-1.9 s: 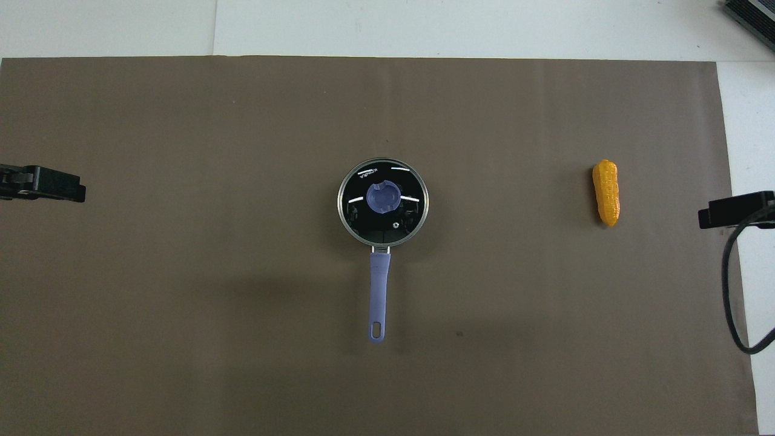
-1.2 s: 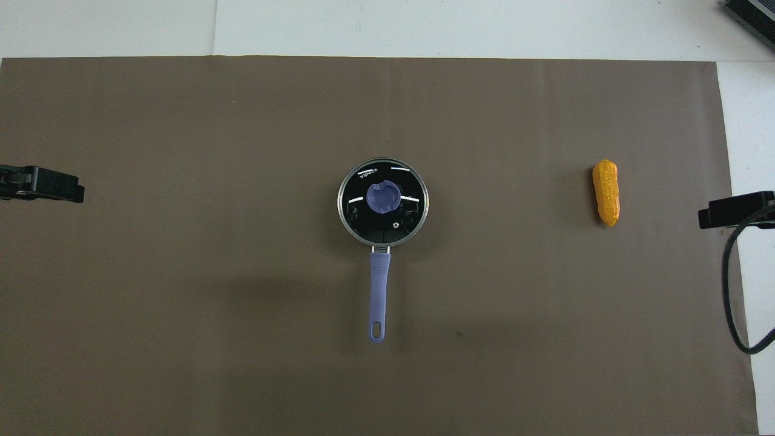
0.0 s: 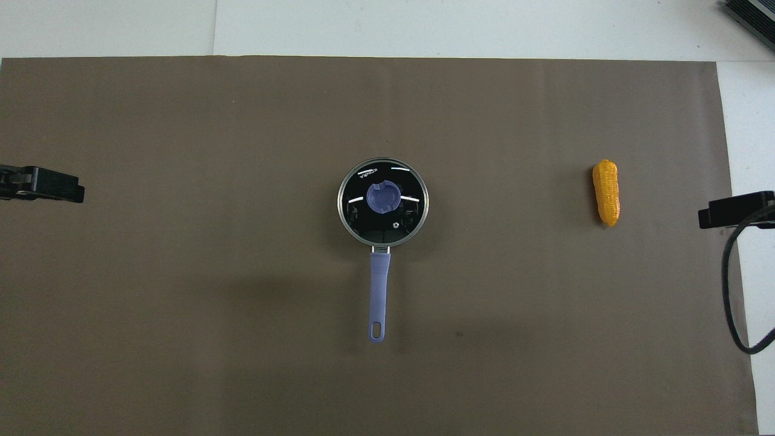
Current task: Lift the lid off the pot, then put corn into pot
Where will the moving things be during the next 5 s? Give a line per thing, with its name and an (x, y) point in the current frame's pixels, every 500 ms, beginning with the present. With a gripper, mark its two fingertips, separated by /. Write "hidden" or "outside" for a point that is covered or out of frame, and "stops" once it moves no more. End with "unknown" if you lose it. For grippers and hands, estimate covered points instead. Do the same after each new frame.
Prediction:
robot's left gripper: (75, 193)/(5, 191) (77, 193)/(8, 191) (91, 195)/(22, 191) (132, 197)/(65, 193) (235, 196)/(176, 195) (322, 197)/(270, 203) (372, 204)/(323, 213) (387, 183)/(340, 196) (398, 181)/(353, 193) (399, 188)/(353, 198) (407, 195)/(361, 203)
robot's right gripper: outside/(706, 219) outside/(706, 219) outside/(707, 219) (767, 191)/(696, 194) (690, 150)/(633, 152) (632, 142)/(586, 143) (624, 163)/(582, 162) (617, 172)/(577, 171) (615, 176)/(578, 175) (605, 176)/(587, 176) (613, 166)/(595, 167)

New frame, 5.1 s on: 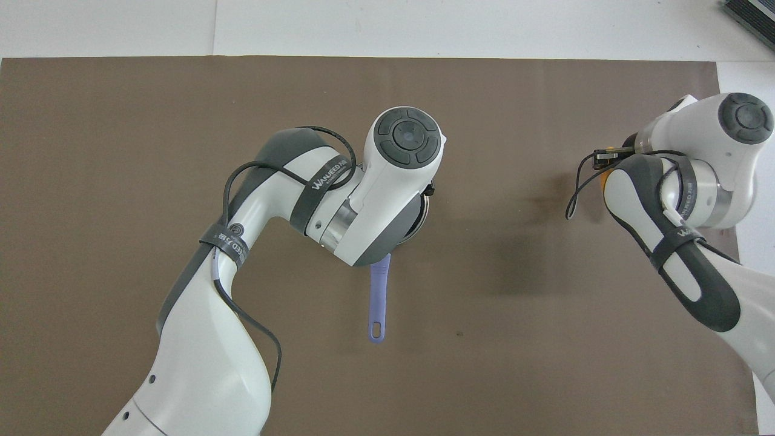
glass lid with blue knob: (383, 202) (383, 202) (383, 202) (384, 200) (370, 192) (314, 170) (238, 175) (181, 195) (142, 221) (136, 239) (148, 242)
yellow corn cob: (613, 180) (614, 178) (614, 178) (626, 182) (634, 186) (587, 191) (486, 197) (414, 198) (386, 198) (384, 199) hidden
robot's left gripper: (407, 195)/(361, 203) (409, 196)/(363, 205) (403, 196)/(364, 204) (396, 197)/(370, 203) (382, 189)/(359, 194) (321, 166)/(296, 168) (241, 174)/(216, 173) (188, 196)/(164, 193) (148, 221)/(125, 217) (141, 238)/(119, 235) (154, 240)/(134, 237)
robot's right gripper: (614, 164)/(595, 165) (614, 162)/(595, 163) (615, 162)/(596, 162) (624, 159)/(604, 160) (642, 163)/(618, 165) (588, 170)/(565, 171) (486, 184)/(463, 182) (413, 176)/(392, 173) (399, 180)/(378, 178) (393, 179)/(373, 177) (389, 179)/(370, 177)

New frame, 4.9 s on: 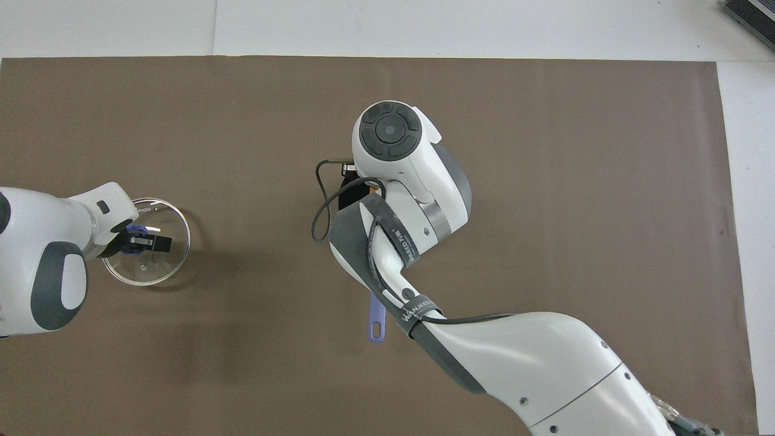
robot's left gripper: (153, 241)/(132, 238) (157, 239)/(137, 236) (161, 219)/(117, 214) (150, 195)/(103, 189) (123, 177)/(71, 170) (100, 173)/(42, 173) (101, 184)/(38, 185) (75, 192)/(6, 196) (75, 202)/(6, 207) (73, 204)/(4, 206) (64, 206)/outside
robot's right gripper: (390, 179)/(370, 178) (387, 186)/(367, 184) (389, 190)/(370, 189) (399, 190)/(362, 188) (412, 167)/(364, 162) (492, 140)/(438, 132) (579, 140)/(518, 134) (648, 153)/(580, 147) (741, 179)/(665, 168) outside/(747, 218) outside/(739, 226)

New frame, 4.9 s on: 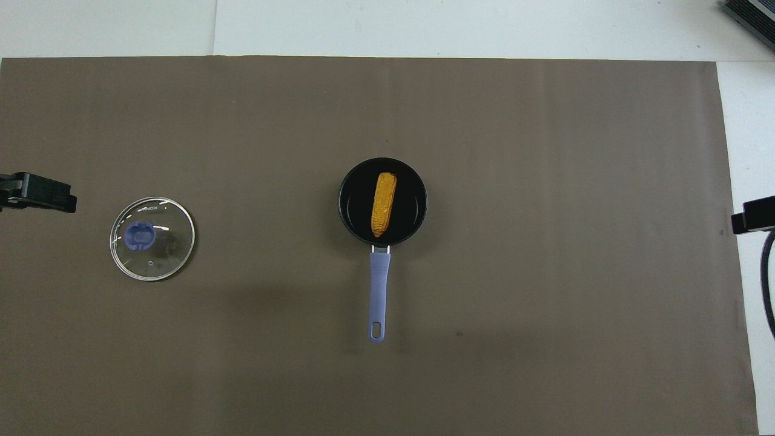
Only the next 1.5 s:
robot's left gripper: (66, 204)/outside (59, 208)/outside (49, 208)/outside (49, 209)/outside
robot's right gripper: outside/(741, 225) outside/(731, 225) outside/(711, 209) outside/(706, 209)

